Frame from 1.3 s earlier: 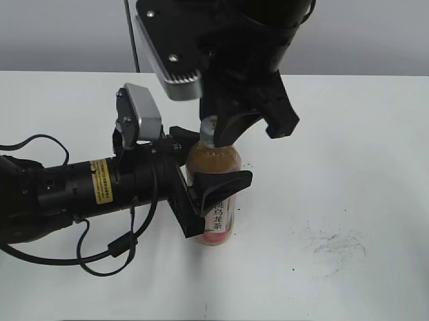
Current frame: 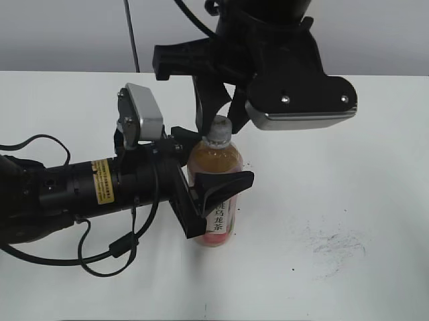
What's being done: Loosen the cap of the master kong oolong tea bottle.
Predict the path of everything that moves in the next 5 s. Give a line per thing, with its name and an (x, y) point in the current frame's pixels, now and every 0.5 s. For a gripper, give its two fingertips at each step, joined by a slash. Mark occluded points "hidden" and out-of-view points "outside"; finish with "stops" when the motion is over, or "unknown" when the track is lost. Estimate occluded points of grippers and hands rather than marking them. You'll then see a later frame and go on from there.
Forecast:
white bottle cap: (218, 128) (218, 120) (212, 118) hidden hidden hidden (340, 235) stops
robot's left gripper: (233, 149)/(247, 174) (235, 147)/(249, 172) (234, 150)/(248, 174) (234, 150)/(248, 174) (233, 149)/(248, 173) (232, 147)/(247, 170) (230, 142)/(246, 166) (225, 117)/(245, 142) (212, 64)/(237, 90) (155, 2)/(187, 27) (61, 13)/(100, 32)
robot's right gripper: (225, 123)/(201, 125) (229, 118)/(205, 120) (220, 113)/(194, 112) (282, 94)/(264, 80) (324, 147)/(333, 137) (333, 233)/(349, 220) (323, 222)/(350, 205) (325, 198)/(354, 182) (343, 174)/(374, 157) (391, 131)/(427, 111) outside

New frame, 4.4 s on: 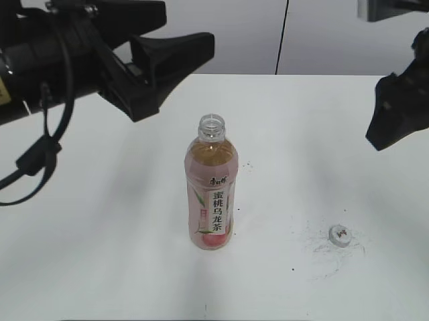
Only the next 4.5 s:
robot's left gripper: (170, 13)/(202, 37) (87, 2)/(125, 22) outside outside stops
robot's right gripper: (377, 144)/(412, 125) outside outside outside stops

